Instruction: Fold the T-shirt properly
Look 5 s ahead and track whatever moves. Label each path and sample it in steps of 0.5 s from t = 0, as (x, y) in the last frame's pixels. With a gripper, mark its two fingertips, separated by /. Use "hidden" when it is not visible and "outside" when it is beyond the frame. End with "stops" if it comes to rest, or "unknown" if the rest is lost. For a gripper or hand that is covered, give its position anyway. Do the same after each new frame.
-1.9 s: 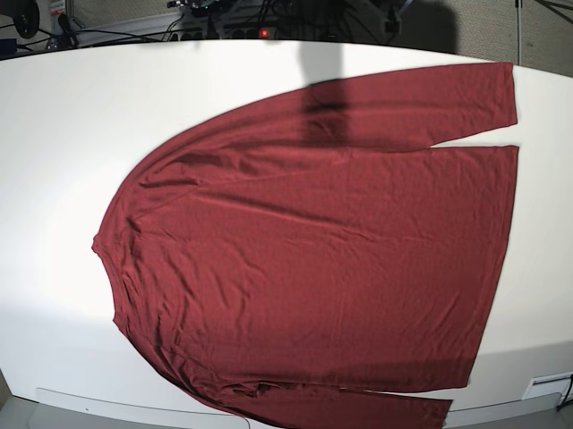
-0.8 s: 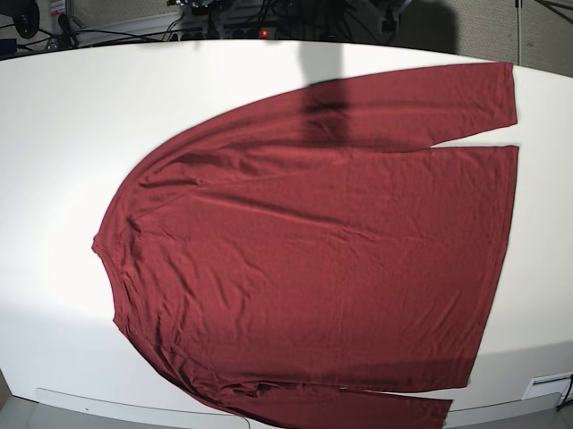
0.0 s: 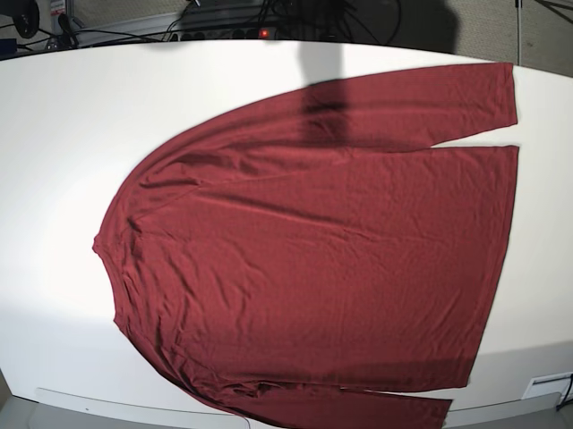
robot's left gripper: outside outside (421, 14)/(415, 11) (419, 63)/(409, 54) (418, 79)/(411, 65) (455, 84)/(449, 71) (485, 75)/(479, 63) (472, 64)/(472, 63) stops
robot's right gripper: outside outside outside (174, 31)/(165, 45) (169, 70)/(159, 84) (169, 69)/(160, 84) (169, 70)/(160, 84) (179, 92)/(164, 115) (213, 103)/(206, 125) (201, 136)/(196, 158) (201, 147)/(195, 169)

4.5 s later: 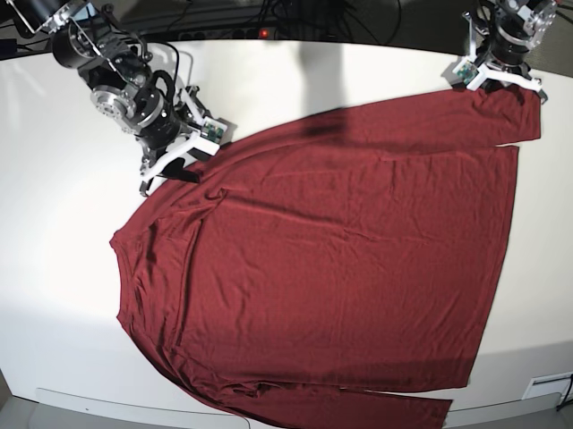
dark red long-sleeved T-shirt: (328, 256) (327, 257) (327, 257) (326, 257) (318, 270) (315, 275) stops
robot's left gripper: (471, 66)/(470, 66) (471, 66)/(471, 65) (469, 68)/(469, 68) (468, 80)/(468, 80) (481, 160)/(480, 159) (486, 196)/(486, 196) (487, 215)/(485, 214) (497, 226)/(482, 219) (486, 216)/(471, 206) (489, 220)/(474, 212) (501, 171)/(491, 155)
robot's right gripper: (201, 136)/(196, 158) (201, 147)/(195, 169) (201, 153)/(201, 154) (200, 189)/(199, 189) (190, 211)/(190, 212) (193, 238)/(192, 239) (198, 230)/(198, 231) (201, 229)/(188, 246) (200, 231)/(186, 248) (195, 233)/(181, 249) (185, 237)/(171, 254)

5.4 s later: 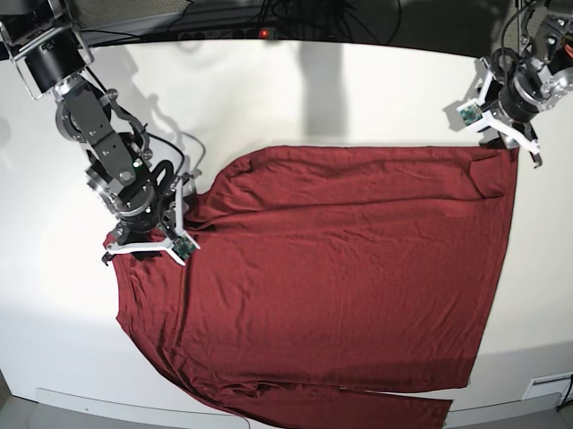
dark red long-sleeved T-shirt: (315, 275) (315, 275) (315, 275) (315, 276) (315, 276) (315, 276) (316, 277) (314, 284) (310, 296) (308, 308) (308, 312)
robot's left gripper: (489, 143)/(482, 127) (500, 147)/(494, 131) (486, 159)/(479, 145) (479, 147)/(479, 147) (480, 150)/(479, 149) (480, 150)/(479, 149) (480, 150)/(480, 149) (482, 158)/(482, 158) (490, 214)/(489, 214) (502, 254)/(502, 254) (500, 263)/(499, 263)
robot's right gripper: (181, 235)/(167, 252) (181, 235)/(167, 252) (181, 235)/(167, 252) (179, 233)/(165, 249) (186, 187)/(177, 209) (209, 149)/(204, 171) (223, 169)/(220, 188) (215, 195)/(215, 195) (199, 233)/(198, 234) (206, 259)/(206, 260) (219, 285)/(218, 286)

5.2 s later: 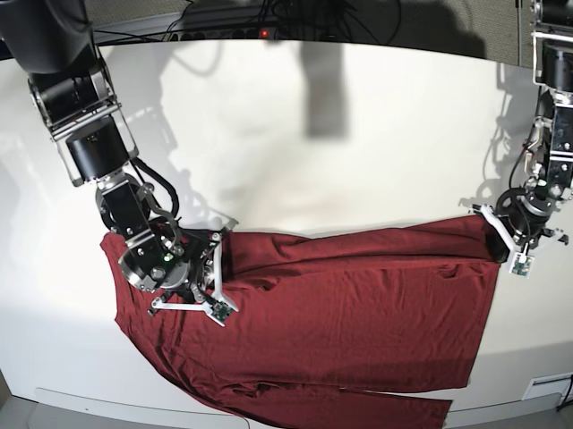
dark red long-sleeved T-shirt: (308, 313) (308, 313) (308, 313) (308, 313) (308, 313) (307, 304) (305, 266) (302, 227) (297, 192) (295, 186) (290, 185)
robot's left gripper: (495, 257)/(494, 257) (515, 265)/(501, 264) (493, 264)/(493, 264) (488, 257)/(488, 257) (469, 230)/(468, 230) (468, 198)/(467, 198) (459, 152)/(459, 152) (460, 97)/(460, 96) (453, 58)/(453, 58) (445, 82)/(445, 81) (466, 130)/(466, 130)
robot's right gripper: (219, 280)/(219, 280) (207, 302)/(195, 312) (218, 296)/(218, 296) (221, 260)/(221, 260) (213, 250)/(213, 250) (211, 208)/(211, 208) (204, 140)/(204, 140) (202, 84)/(202, 84) (202, 41)/(202, 41) (179, 52)/(178, 52) (164, 83)/(163, 84)

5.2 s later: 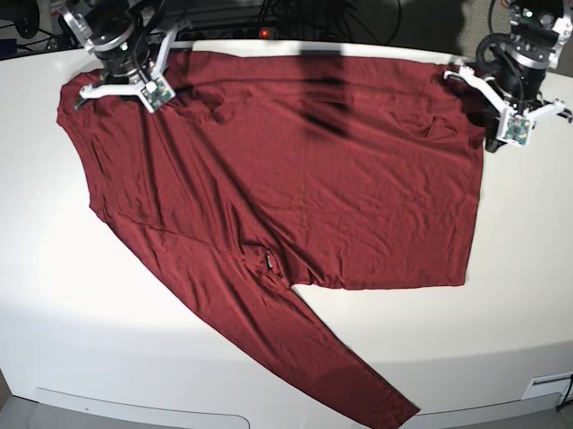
robot's left gripper: (487, 146)/(487, 146) (498, 184)/(497, 184) (492, 221)/(480, 218) (486, 279)/(475, 279) (461, 276)/(450, 274) (451, 269)/(446, 269) (442, 270)/(441, 271) (439, 265)/(438, 265) (441, 252)/(440, 252) stops
robot's right gripper: (160, 103)/(160, 103) (144, 171)/(144, 171) (149, 199)/(143, 202) (152, 225)/(130, 237) (145, 230)/(124, 242) (144, 228)/(123, 240) (146, 269)/(124, 278) (182, 331)/(163, 339) (197, 298)/(179, 308) (196, 271)/(180, 281) (189, 275)/(189, 275)

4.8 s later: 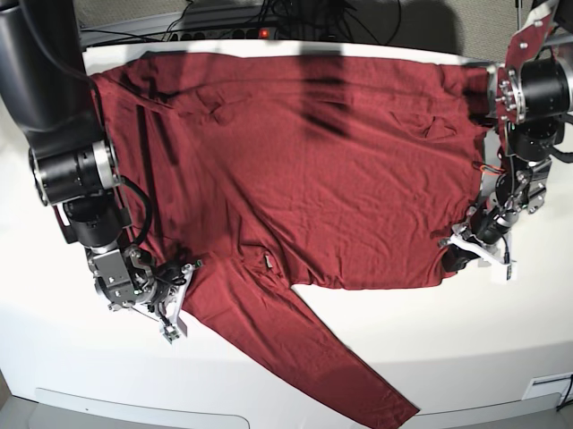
robot's left gripper: (441, 252)/(440, 252) (440, 252)/(439, 252) (440, 252)/(439, 252) (440, 252)/(439, 252) (440, 252)/(439, 252) (440, 252)/(439, 252) (440, 252)/(439, 252) (440, 252)/(439, 252) (441, 254)/(440, 254) (448, 260)/(448, 261) (451, 259)/(450, 259)
robot's right gripper: (189, 274)/(189, 274) (189, 279)/(189, 279) (191, 318)/(170, 327) (197, 286)/(175, 297) (190, 279)/(184, 282) (194, 313)/(174, 320) (190, 276)/(171, 283) (184, 269)/(178, 271) (182, 276)/(181, 276) (163, 307)/(162, 308) (156, 282)/(155, 283)

